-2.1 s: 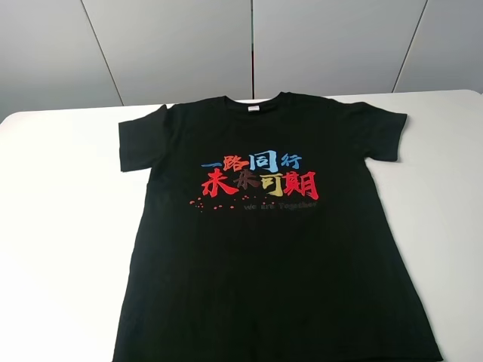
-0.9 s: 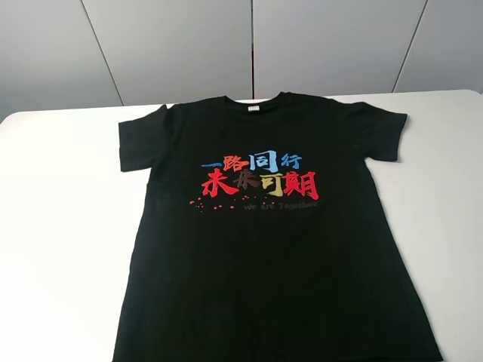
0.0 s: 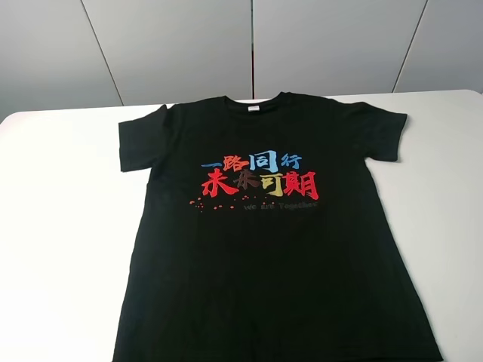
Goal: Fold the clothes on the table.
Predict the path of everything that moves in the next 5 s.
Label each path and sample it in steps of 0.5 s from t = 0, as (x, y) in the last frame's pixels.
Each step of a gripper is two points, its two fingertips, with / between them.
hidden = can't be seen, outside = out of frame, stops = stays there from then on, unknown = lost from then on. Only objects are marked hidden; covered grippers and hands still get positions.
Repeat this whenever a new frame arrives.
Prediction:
left gripper: outside outside outside outside outside (20, 87)/(20, 80) (99, 113)/(101, 106) (142, 161)/(146, 156) (156, 186)/(160, 180) (163, 195)/(167, 188) (168, 200)/(168, 191)
right gripper: outside outside outside outside outside outside (372, 110)/(377, 118) (342, 151)/(347, 157) (337, 171)/(342, 176) stops

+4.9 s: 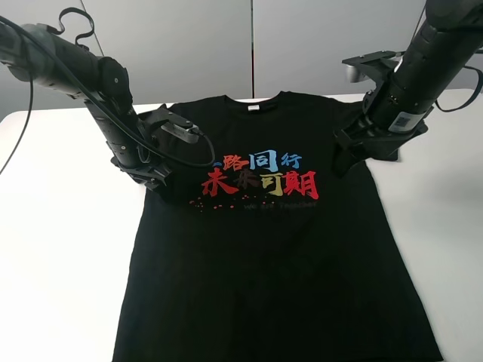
black printed T-shirt: (267, 234) (267, 234) (267, 234) (266, 233) (265, 233) (264, 232) (264, 232) (265, 232) (269, 228) (274, 223) (289, 153)
left gripper: (168, 202)/(168, 192) (166, 193)/(168, 190) (165, 192)/(167, 189) (164, 189)/(166, 186) (162, 183)/(165, 179) (162, 178)/(164, 175) (162, 178)/(164, 175) (162, 178)/(164, 175) (162, 178)/(164, 175) (164, 178)/(166, 175) (169, 97)/(171, 94)
right gripper: (334, 173)/(339, 176) (333, 171)/(339, 175) (345, 177)/(351, 181) (345, 184)/(352, 187) (337, 187)/(348, 192) (334, 191)/(349, 196) (334, 193)/(349, 198) (336, 195)/(348, 199) (340, 189)/(345, 191) (341, 181)/(346, 183) (362, 96)/(367, 99)

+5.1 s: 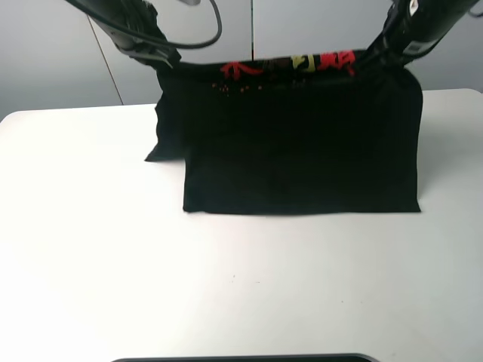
black printed T-shirt: (293, 136) (297, 146) (302, 156) (299, 178) (293, 207) (304, 187) (310, 189) stops
left gripper: (171, 76)/(173, 73) (160, 97)/(162, 94) (149, 118)/(152, 115) (141, 158)/(145, 155) (136, 210)/(140, 207) (159, 154)/(162, 151) (177, 148)/(163, 148) (186, 152)/(163, 146) (185, 156)/(162, 148) stops
right gripper: (367, 75)/(372, 78) (386, 107)/(392, 111) (406, 140)/(411, 144) (412, 177)/(417, 181) (410, 218)/(415, 222) (383, 161)/(389, 165) (367, 155)/(386, 160) (361, 156)/(420, 162) (360, 169)/(433, 181) (367, 181)/(439, 196) (367, 191)/(435, 207)

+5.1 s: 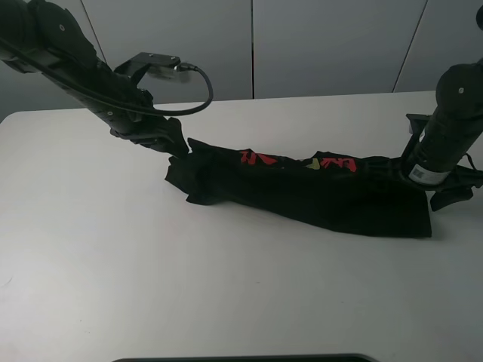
black printed T-shirt: (312, 190) (318, 188) (317, 188) (315, 188) (314, 188) (315, 188) (315, 188) (316, 188) (316, 188) (317, 187) (325, 187)
right gripper: (366, 193)/(433, 210) (383, 194)/(408, 201) (377, 193)/(416, 202) (370, 192)/(425, 203) (366, 191)/(431, 204) (369, 190)/(432, 204) (372, 190)/(432, 205) (372, 193)/(428, 207) (376, 194)/(422, 206) (389, 195)/(399, 199) (405, 192)/(411, 195)

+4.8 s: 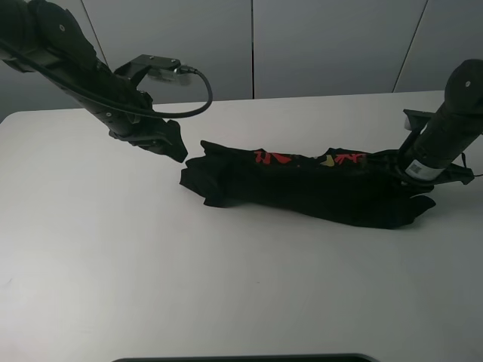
black printed T-shirt: (317, 186) (334, 187) (353, 179) (289, 175) (248, 173) (238, 172) (232, 171) (227, 174) (223, 176) stops
left gripper: (183, 160)/(162, 152) (183, 162)/(162, 154) (183, 162)/(162, 154) (183, 162)/(162, 154) (183, 164)/(162, 155) (184, 169)/(162, 161) (180, 173)/(157, 163) (184, 169)/(162, 161) (189, 165)/(167, 158) (192, 124)/(159, 122) (226, 135)/(195, 125)
right gripper: (391, 196)/(397, 199) (420, 187)/(426, 190) (420, 155)/(426, 158) (316, 144)/(322, 147) (271, 152)/(277, 156) (255, 155)/(262, 159) (242, 153)/(250, 157) (221, 155)/(236, 161) (200, 158)/(222, 165) (237, 140)/(284, 139) (323, 129)/(372, 130)

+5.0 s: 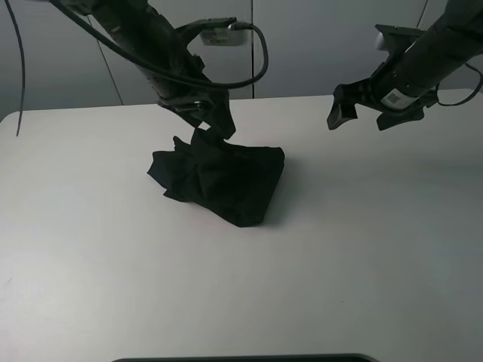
black printed T-shirt: (220, 175) (220, 175) (220, 176) (216, 174) (209, 172) stops
left gripper: (229, 137)/(198, 126) (244, 168)/(212, 154) (229, 183)/(198, 164) (204, 174)/(170, 156) (173, 149)/(133, 135) (173, 156)/(137, 144) (177, 158)/(144, 145) (165, 119)/(125, 104) (135, 72)/(86, 55) outside outside
right gripper: (331, 128)/(380, 129) (352, 127)/(402, 134) (343, 126)/(391, 136) (340, 127)/(387, 136) (340, 129)/(386, 136) (338, 133)/(384, 140) (338, 133)/(384, 140) (359, 110)/(411, 113) (404, 69)/(469, 63) outside outside

